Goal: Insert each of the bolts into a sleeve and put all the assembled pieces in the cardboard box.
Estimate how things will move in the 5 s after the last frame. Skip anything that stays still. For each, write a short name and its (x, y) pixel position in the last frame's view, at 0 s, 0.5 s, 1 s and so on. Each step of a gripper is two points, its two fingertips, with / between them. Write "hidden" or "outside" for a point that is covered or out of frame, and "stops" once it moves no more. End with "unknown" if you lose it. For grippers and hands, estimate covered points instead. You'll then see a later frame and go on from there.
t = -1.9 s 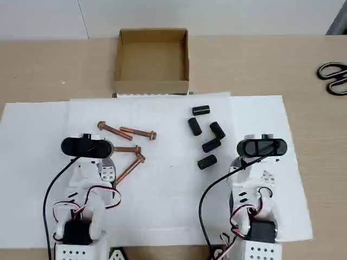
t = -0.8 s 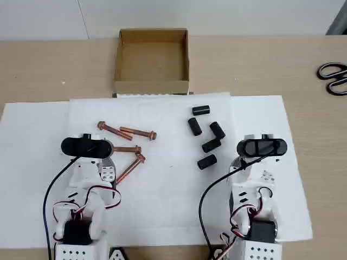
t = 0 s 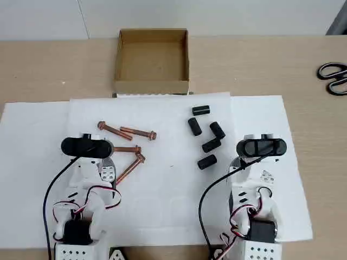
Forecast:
left gripper: (101, 147)/(105, 147) (101, 147)/(105, 147) (111, 147)/(115, 147) (104, 130)/(108, 131) (104, 112)/(109, 113) (114, 128)/(120, 129) (108, 127)/(116, 128) (103, 126)/(111, 127) (98, 125)/(107, 126) stops
right gripper: (242, 151)/(247, 151) (242, 151)/(247, 151) (242, 151)/(247, 151) (254, 133)/(259, 133) (251, 116)/(259, 118) (237, 128)/(250, 125) (228, 131)/(242, 125) (219, 134)/(233, 126) (212, 137)/(227, 126) (214, 137)/(227, 128) (216, 134)/(226, 129)

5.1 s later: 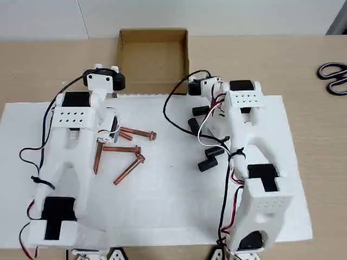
copper bolt: (139, 133) (139, 133) (139, 133) (139, 133) (139, 133) (139, 133) (139, 133) (140, 133) (142, 132) hidden (107, 75)
left gripper: (99, 128)/(108, 128) (113, 127)/(121, 129) (111, 115)/(119, 122) (121, 113)/(123, 129) (133, 119)/(133, 137) (137, 124)/(136, 141) (140, 124)/(139, 141) (144, 129)/(143, 138) (145, 124)/(145, 130) (134, 96)/(140, 102) (101, 72)/(111, 75)
right gripper: (216, 134)/(226, 129) (243, 119)/(254, 119) (293, 143)/(302, 148) (293, 169)/(302, 176) (292, 177)/(300, 185) (291, 177)/(299, 185) (291, 177)/(299, 185) (291, 177)/(299, 185) (286, 176)/(294, 182) (267, 172)/(278, 173) (264, 174)/(275, 172)

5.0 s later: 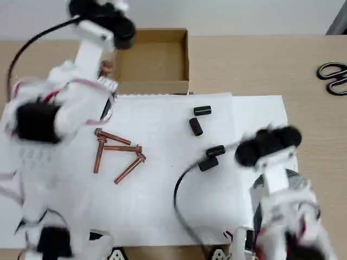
copper bolt: (107, 75) (89, 116) (100, 136) (126, 143) (135, 144) (141, 150) (146, 154) (153, 158) (160, 161) (166, 165) (171, 161)
black sleeve: hidden (248, 150) (194, 153) (166, 165) (156, 172) (161, 165) (160, 166) (162, 166) (165, 166) (168, 166) (172, 161)
left gripper: (101, 72)/(111, 75) (82, 110)/(94, 108) (87, 133)/(99, 126) (116, 138)/(127, 132) (123, 139)/(134, 132) (129, 143)/(139, 137) (136, 148)/(146, 142) (141, 152)/(153, 151) (145, 156)/(162, 163) (149, 159)/(170, 174) (128, 148)/(145, 154)
right gripper: (264, 174)/(275, 172) (241, 154)/(254, 151) (188, 159)/(201, 153) (161, 170)/(172, 161) (151, 177)/(161, 167) (157, 171)/(167, 161) (155, 172)/(166, 161) (156, 171)/(166, 160) (157, 169)/(168, 158) (158, 168)/(169, 156) (164, 165)/(175, 153)

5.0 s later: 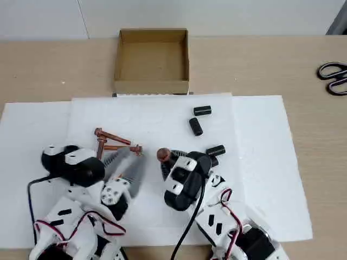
copper bolt: (171, 161) (207, 146) (217, 139) (202, 93) (186, 49) (176, 36) (173, 47) hidden (181, 66) hidden (181, 66)
black sleeve: (172, 161) (207, 147) (216, 140) (202, 95) (186, 51) (176, 36) (173, 47) hidden hidden hidden hidden
left gripper: (128, 148)/(145, 154) (103, 142)/(107, 143) (103, 149)/(107, 150) stops
right gripper: (164, 165)/(175, 153) (197, 150)/(211, 145) (208, 141)/(222, 139) (194, 99)/(208, 96) (180, 57)/(193, 54) (170, 42)/(182, 39) (169, 53)/(180, 50) (172, 59)/(185, 55) (174, 71)/(189, 67) (175, 83)/(190, 78) (184, 109)/(200, 105)

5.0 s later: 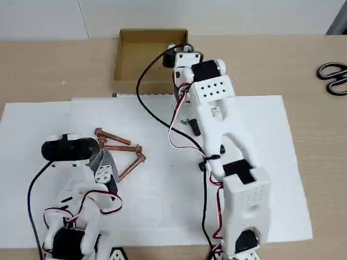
left gripper: (103, 149)/(107, 150) (103, 149)/(107, 150) (103, 149)/(107, 150) (103, 149)/(107, 150) (101, 146)/(106, 147) (93, 135)/(97, 135) (87, 126)/(92, 127) (89, 120)/(96, 120) (94, 129)/(104, 130) (89, 134)/(103, 136) (90, 137)/(107, 141)
right gripper: (184, 109)/(200, 105) (188, 127)/(203, 122) (189, 127)/(204, 122) (190, 129)/(202, 124) (194, 129)/(203, 126) (217, 116)/(228, 115) (251, 141)/(261, 143) (266, 160)/(276, 164) (272, 167)/(282, 172) stops

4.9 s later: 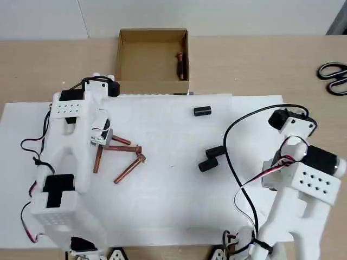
copper bolt: (99, 155) (97, 151) (89, 150) (87, 143) (91, 142) (97, 114) (97, 123) (94, 143) (95, 147) (107, 135) (133, 134)
copper bolt: (123, 148) (120, 141) (115, 131) stops
black sleeve: hidden hidden hidden hidden hidden (258, 150) (253, 152) (246, 154) (226, 149) (182, 155) (163, 164)
left gripper: (90, 138)/(108, 141) (89, 137)/(105, 141) (88, 140)/(97, 143) (87, 133)/(96, 136) (90, 130)/(99, 133) (91, 107)/(102, 110) (88, 118)/(100, 118) (84, 139)/(97, 137) (82, 142)/(95, 138) (94, 129)/(107, 122) (122, 131)/(133, 124)
right gripper: (272, 167)/(281, 173) (272, 167)/(281, 173) (272, 167)/(281, 173) (272, 167)/(281, 173) (269, 162)/(279, 166) (254, 156)/(267, 156) (246, 156)/(259, 155) (239, 159)/(252, 156) (219, 155)/(232, 149) (175, 160)/(187, 152) (158, 169)/(169, 159)

